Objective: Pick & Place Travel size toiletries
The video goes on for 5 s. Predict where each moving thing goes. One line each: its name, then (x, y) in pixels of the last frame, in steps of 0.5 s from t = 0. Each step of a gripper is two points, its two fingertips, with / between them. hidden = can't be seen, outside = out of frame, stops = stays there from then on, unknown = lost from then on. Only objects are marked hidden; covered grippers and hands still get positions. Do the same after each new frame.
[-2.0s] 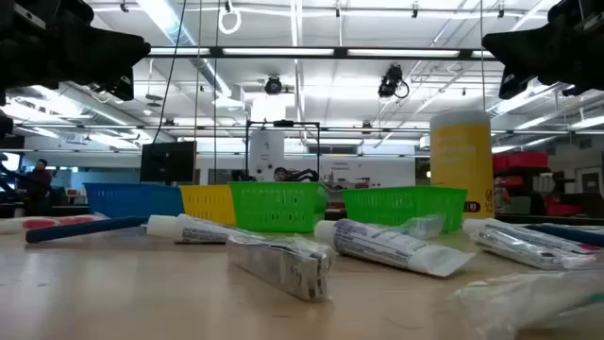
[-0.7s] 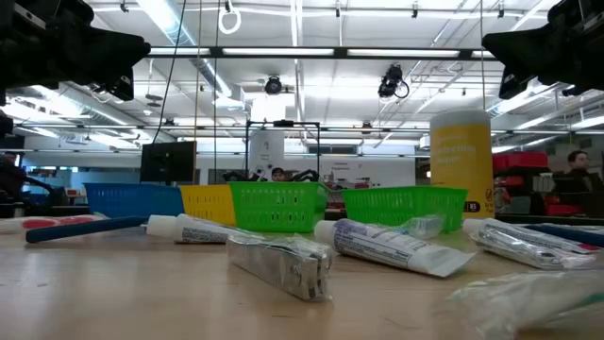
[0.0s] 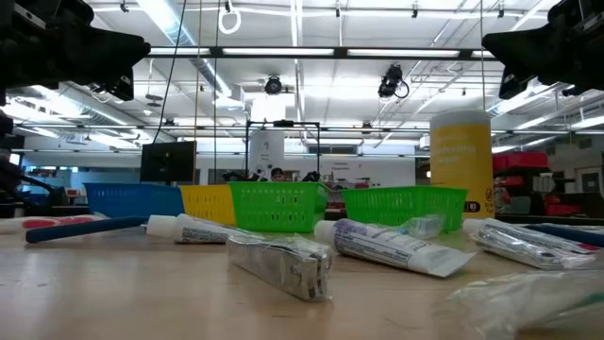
robot's left gripper: (149, 50)/(143, 44) (149, 50)/(143, 44) (149, 50)/(143, 44) (150, 50)/(144, 45) (151, 52)/(146, 46) (158, 59)/(155, 54) (157, 29)/(154, 23) outside (183, 1)/outside (204, 18)/(205, 14) (204, 18)/(204, 14)
robot's right gripper: (483, 43)/(483, 43) (483, 43)/(483, 43) (483, 43)/(483, 43) (483, 43)/(483, 43) (483, 43)/(483, 43) (484, 41)/(484, 41) (475, 42)/(475, 42) (500, 0)/(500, 0) outside (446, 44)/(446, 44) (551, 137)/(552, 138)

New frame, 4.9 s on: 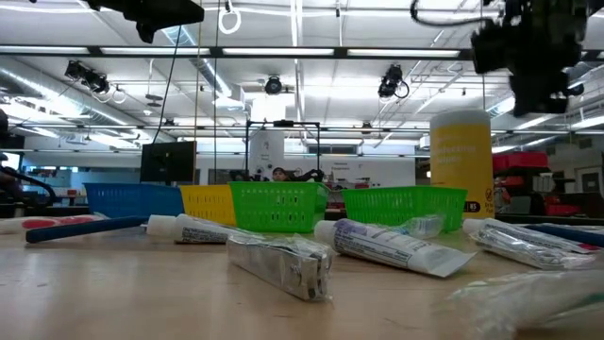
plastic-wrapped blue and white toothbrush: (583, 231) (583, 231) (583, 231) (583, 231) (583, 231) (583, 231) (582, 231) (581, 230) (578, 230) (566, 225) (534, 195)
robot's right gripper: (525, 122)/(525, 122) (577, 160)/(579, 163) (576, 171)/(578, 174) (577, 180)/(582, 182) (584, 190)/(598, 192) outside outside outside outside outside (588, 199)/(594, 201)

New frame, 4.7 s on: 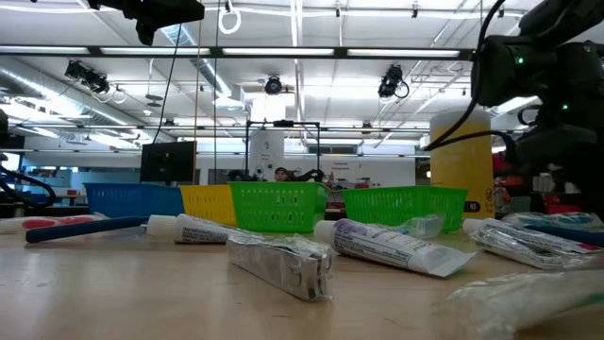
plastic-wrapped blue and white toothbrush: (561, 223) (516, 176) (489, 176) (487, 220) (487, 220) (487, 220) (487, 220) (487, 220) (487, 220) (490, 220) (503, 221)
green plastic basket: (404, 209) (386, 209) (374, 209) stops
robot's left gripper: (204, 16)/(205, 11) (204, 16)/(205, 11) (205, 16)/(205, 11) (205, 16)/(205, 11) (197, 8)/(197, 8) outside stops
robot's right gripper: outside (544, 161)/(549, 165) (476, 127)/(479, 131) (486, 138)/(489, 142) (460, 104)/(460, 108) (425, 64)/(426, 68) (451, 89)/(451, 98) (474, 137)/(478, 151) (498, 196)/(508, 199) (494, 217)/(505, 218) (502, 239)/(511, 239)

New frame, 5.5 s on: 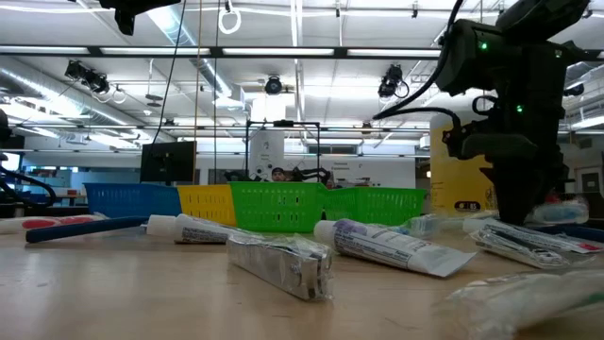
plastic-wrapped blue and white toothbrush: (514, 218) (521, 178) (448, 111) (394, 121) (373, 158) (370, 176) (371, 187) (372, 198) stops
robot's left gripper: outside outside outside outside outside outside outside outside outside (215, 32)/(211, 23) (216, 44)/(212, 34)
robot's right gripper: (509, 233)/(511, 233) (516, 190)/(517, 191) (437, 121)/(438, 123) (382, 130)/(384, 131) (367, 181)/(369, 181) (367, 192)/(369, 191) (370, 199)/(372, 199) (367, 195)/(373, 194) (355, 110)/(358, 119) (371, 73)/(364, 88) (404, 66)/(388, 84)

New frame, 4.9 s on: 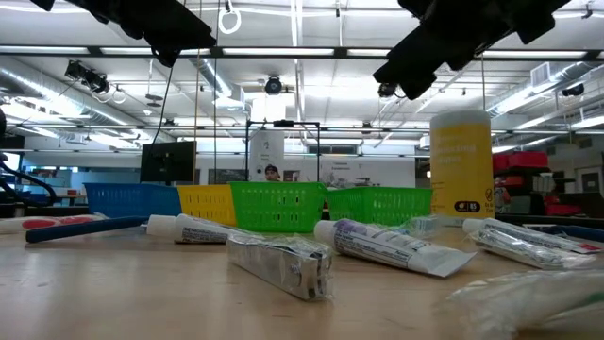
plastic-wrapped blue and white toothbrush: (372, 199) (372, 199) (372, 199) (377, 199) (385, 198) stops
plastic-wrapped teal and white toothbrush: (396, 231) (396, 231) (396, 231) (399, 232) (394, 231) (387, 231) (387, 231) (387, 231) (387, 231) (387, 230) (385, 225)
green plastic basket: (379, 209) (379, 209) (379, 209) (386, 208) (396, 208) stops
robot's right gripper: (392, 60)/(378, 78) (413, 134)/(395, 149) (416, 205)/(386, 207) (406, 243)/(384, 239) (397, 243)/(387, 241) (380, 171)/(373, 173) (388, 159)/(379, 162) (393, 157)/(378, 164) (373, 106)/(352, 115) (385, 217)/(358, 215) (384, 245)/(360, 239)

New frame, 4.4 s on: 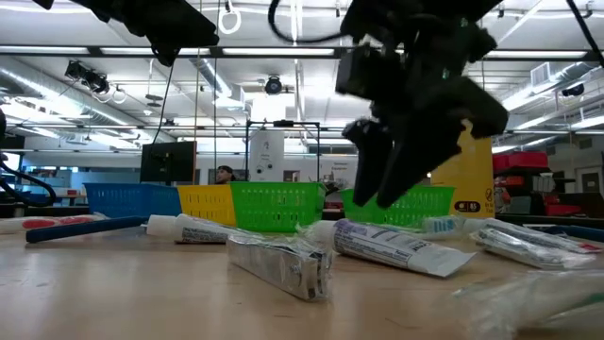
plastic-wrapped teal and white toothbrush: (387, 231) (386, 226) (384, 220) (383, 214) (386, 200) (389, 186) (392, 172) (390, 183) (391, 195) stops
robot's right gripper: (384, 208)/(360, 206) (385, 245)/(359, 238) (375, 244)/(368, 242) (368, 214)/(365, 214) (362, 113)/(361, 114) (365, 124)/(367, 125) (374, 171)/(377, 172) (374, 179)/(378, 180) (368, 173)/(377, 177) (375, 126)/(378, 134) (459, 104)/(450, 118)

